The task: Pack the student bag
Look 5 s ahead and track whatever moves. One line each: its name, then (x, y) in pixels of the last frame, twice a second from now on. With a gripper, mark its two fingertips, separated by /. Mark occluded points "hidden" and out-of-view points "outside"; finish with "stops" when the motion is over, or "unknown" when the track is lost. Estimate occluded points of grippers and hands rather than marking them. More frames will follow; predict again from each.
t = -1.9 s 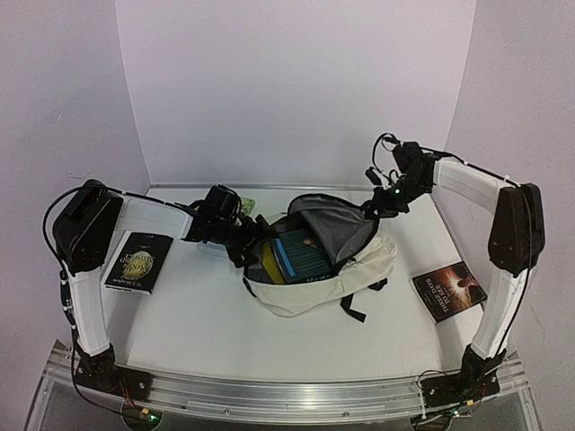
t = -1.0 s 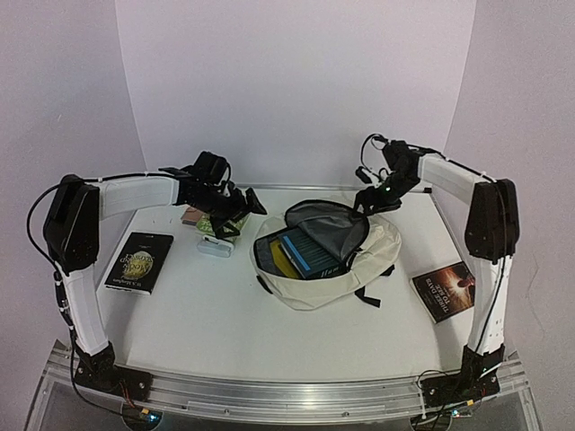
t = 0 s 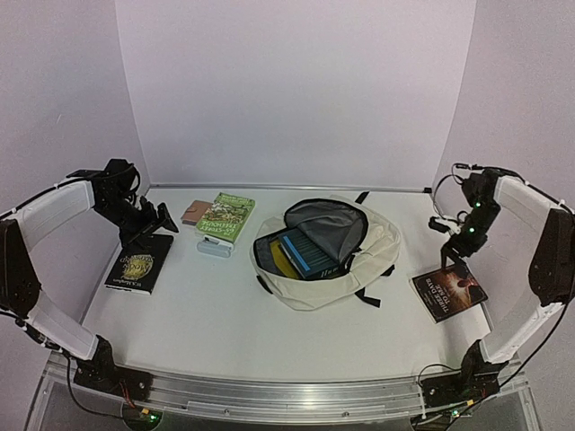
cream backpack: (325, 254) (325, 254) (325, 254) (325, 254) (324, 254) (322, 253) (318, 252) (314, 251) stops
dark red Three Days to See book: (448, 292) (448, 292) (448, 292) (440, 298) (425, 310) (417, 316) (416, 317) (414, 317) (414, 317) (402, 315) (378, 312)
teal book: (309, 252) (309, 252) (309, 252) (308, 253) (307, 253) (304, 253) (300, 251) (296, 250) (295, 250) hidden hidden
yellow book: (292, 258) (292, 258) (292, 258) (292, 258) (291, 258) (288, 258) (284, 257) (280, 255) (279, 255) hidden hidden
left gripper: (178, 231)/(148, 250) (182, 228)/(151, 248) (182, 225)/(151, 245) (182, 221)/(152, 241) (183, 216)/(153, 237) (191, 216)/(161, 236) (204, 218)/(175, 237) (218, 220)/(189, 239) (251, 238)/(222, 251) (290, 263)/(264, 270) (330, 291)/(309, 292)
right gripper: (443, 270)/(463, 274) (459, 283)/(463, 285) (460, 285)/(463, 287) (448, 289)/(452, 291) (423, 291)/(427, 293) (407, 295)/(411, 297) (397, 298)/(402, 301) (388, 302)/(394, 304) (428, 316)/(433, 318) (437, 323)/(441, 325) (407, 323)/(412, 326)

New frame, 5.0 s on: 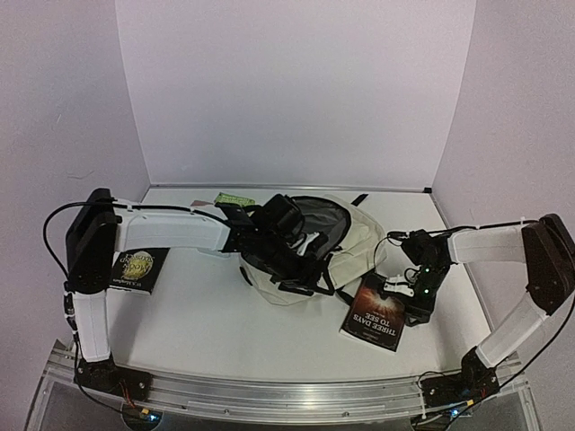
cream backpack: (314, 251) (305, 245) stops
dark red Three Days to See book: (376, 312) (355, 306) (350, 305) (354, 303) (361, 299) (364, 292) (362, 255) (348, 202) (342, 199) (343, 206) (333, 190)
left gripper: (332, 293)/(312, 294) (338, 300)/(321, 300) (333, 304)/(321, 304) (334, 302)/(325, 304) (340, 295)/(333, 299) (345, 289)/(339, 293) (338, 257)/(333, 259) (318, 204)/(313, 207) (312, 196)/(308, 200) (313, 203)/(307, 206) (277, 184)/(248, 192)
right gripper: (405, 323)/(410, 326) (388, 325)/(392, 328) (383, 326)/(387, 329) (382, 326)/(387, 329) (383, 325)/(387, 328) (390, 292)/(394, 295) (407, 222)/(411, 226) (403, 205)/(407, 210) (380, 199)/(385, 208) (373, 191)/(378, 197) (363, 167)/(367, 173)

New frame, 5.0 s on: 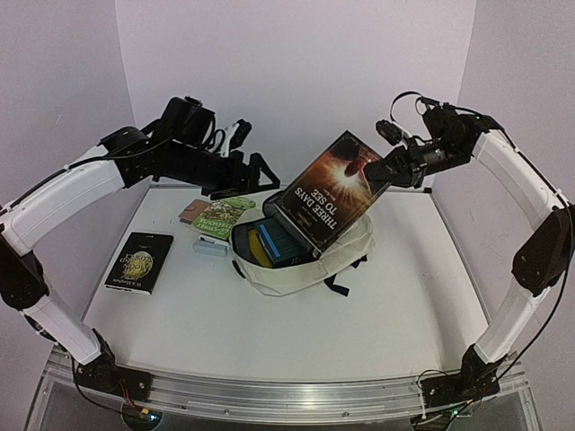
cream backpack: (303, 242) (303, 242) (303, 242) (303, 242) (303, 243) (304, 245) (306, 247) (304, 249) (298, 251) (300, 250) (318, 249)
dark red Three Days to See book: (334, 194) (313, 154) (297, 156) (262, 186) (234, 214) (243, 222) (251, 230) (266, 234) (289, 230) (293, 229) (320, 228)
teal book: (285, 242) (285, 242) (285, 242) (285, 242) (286, 243) (287, 246) (289, 249) (288, 251) (282, 251) (284, 250) (304, 248)
yellow book: (270, 248) (270, 248) (270, 248) (270, 248) (270, 249) (272, 254) (273, 258) (272, 261) (267, 261) (269, 260) (287, 256)
left gripper: (279, 185)/(251, 191) (273, 169)/(258, 192) (272, 159)/(267, 175) (239, 182)/(234, 189) (214, 209)/(211, 216) (224, 218)/(220, 225) (233, 227)/(230, 234) (250, 230)/(247, 236) (277, 220)/(272, 228) (275, 217)/(261, 235) (291, 219)/(283, 229)
right gripper: (364, 170)/(368, 176) (344, 142)/(347, 149) (333, 144)/(343, 161) (316, 180)/(331, 194) (300, 210)/(314, 215) (300, 207)/(310, 211) (299, 204)/(307, 208) (297, 203)/(303, 206) (293, 204)/(299, 208) (299, 203)/(305, 207) (322, 204)/(329, 208)

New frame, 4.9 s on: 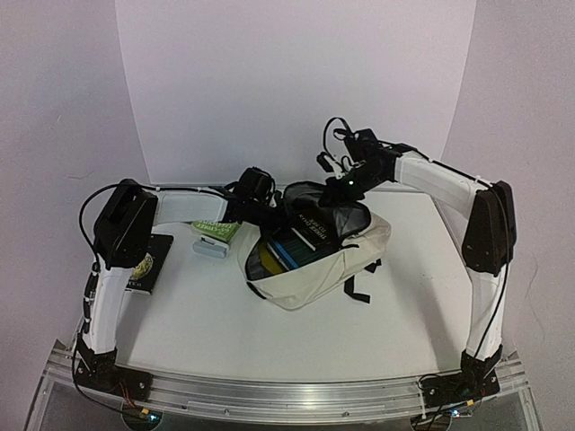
cream backpack: (314, 249) (345, 254) (362, 257) (362, 257) (362, 257) (362, 257) (362, 257) (364, 258) stops
dark red Three Days to See book: (316, 227) (344, 232) (358, 235) (358, 235) (358, 235) (358, 235) (358, 235) (360, 237) (361, 241) (361, 241) hidden
green Treehouse book: (224, 216) (224, 216) (224, 216) (224, 216) (224, 216) (226, 217) (245, 218) (257, 236) (264, 260) (250, 281) (247, 285)
teal book: (299, 247) (333, 253) (350, 257) (350, 257) (350, 257) (350, 257) (350, 257) (352, 260) (355, 265) stops
yellow book: (282, 255) (321, 261) (342, 265) (342, 265) (342, 265) (342, 265) (342, 265) (345, 268) (349, 273) stops
left gripper: (297, 223)/(291, 232) (248, 195)/(230, 211) (224, 190)/(198, 207) (230, 207)/(204, 218) (242, 212)/(217, 219) (218, 203)/(195, 212) (236, 215)/(220, 219) (244, 237)/(234, 239) (245, 265)/(238, 265) (229, 293)/(215, 296) (231, 294)/(216, 301)
right gripper: (319, 203)/(324, 207) (345, 215)/(359, 216) (365, 211)/(378, 211) (373, 193)/(380, 192) (372, 190)/(378, 191) (371, 194)/(377, 195) (371, 191)/(377, 193) (350, 202)/(363, 205) (319, 222)/(340, 227) (279, 278)/(286, 282) (263, 301)/(267, 304)

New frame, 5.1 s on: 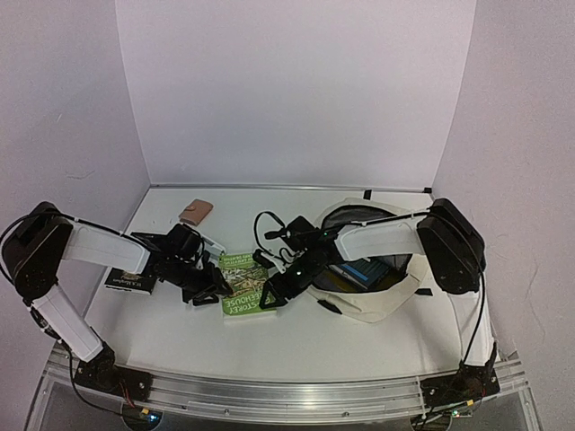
cream backpack: (366, 260) (366, 260) (366, 260) (366, 260) (366, 260) (366, 260) (357, 256) (337, 253) (319, 251) stops
dark red Three Days to See book: hidden hidden hidden (361, 241) (361, 241) (361, 241) (351, 235) hidden hidden (317, 241) (317, 241)
green Treehouse book: (247, 285) (251, 279) (251, 266) (248, 250) (261, 227) (267, 231) (267, 230) (285, 229) (304, 229) (319, 231) (322, 235)
teal book: (355, 265) (355, 265) (355, 265) (355, 265) (355, 265) (355, 265) (344, 260) (322, 258) (303, 256) (300, 247) (299, 248)
yellow book: (349, 273) (349, 273) (349, 273) (349, 273) (349, 273) (349, 273) (336, 268) (310, 265) (287, 262) (281, 251) (281, 251)
left gripper: (233, 293)/(218, 301) (237, 279)/(228, 286) (239, 265)/(232, 271) (239, 252)/(234, 256) (252, 227)/(248, 231) (258, 231)/(254, 235) (257, 229)/(252, 233) (276, 227)/(272, 230) (297, 225)/(293, 228) (310, 225)/(304, 231) (305, 219)/(296, 229)
right gripper: (261, 305)/(264, 308) (263, 305)/(266, 307) (273, 274)/(283, 279) (286, 230)/(308, 237) (342, 224)/(359, 233) (364, 249)/(374, 255) (353, 233)/(359, 236) (333, 224)/(339, 228) (316, 218)/(322, 222) stops

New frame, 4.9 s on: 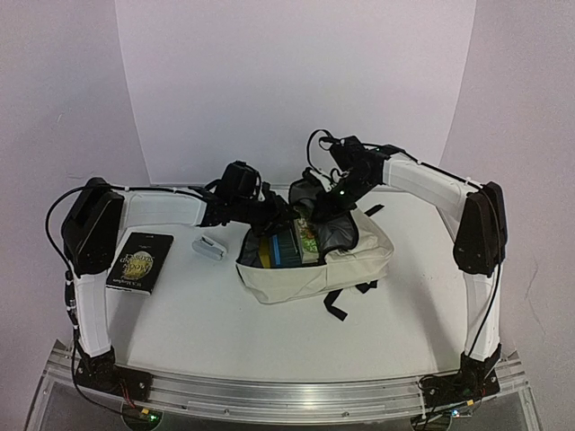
cream backpack: (316, 251) (318, 251) (331, 254) (346, 259) stops
dark red Three Days to See book: (316, 242) (318, 240) (330, 239) (343, 238) stops
green Treehouse book: (319, 235) (332, 233) (344, 233) (358, 233) (361, 233) hidden hidden hidden hidden hidden hidden
black book with gold moon: (139, 262) (139, 262) (139, 262) (139, 262) (139, 262) (139, 262) (172, 268) (213, 275) (230, 279) stops
light blue stapler: (210, 247) (210, 247) (210, 247) (210, 247) (210, 247) (210, 247) (225, 246) (244, 245) (252, 245) stops
teal book: (298, 248) (300, 247) (316, 254) (333, 262) stops
yellow book: (280, 251) (282, 251) (298, 259) (316, 269) stops
left gripper: (301, 216)/(290, 228) (317, 225)/(310, 231) (254, 218)/(239, 232) (179, 209)/(156, 233) (147, 228)/(122, 251) (140, 233)/(116, 255) (165, 247)/(146, 265) (197, 263)/(184, 278) (205, 263)/(195, 285) (204, 259)/(197, 286) (207, 260)/(204, 285)
right gripper: (313, 217)/(318, 221) (317, 213)/(323, 216) (337, 218)/(343, 221) (359, 223)/(365, 226) (362, 227)/(376, 229) (362, 223)/(381, 224) (332, 235)/(347, 237) (294, 252)/(302, 254) (261, 256)/(266, 260) (255, 267)/(260, 271) (261, 276)/(266, 279)

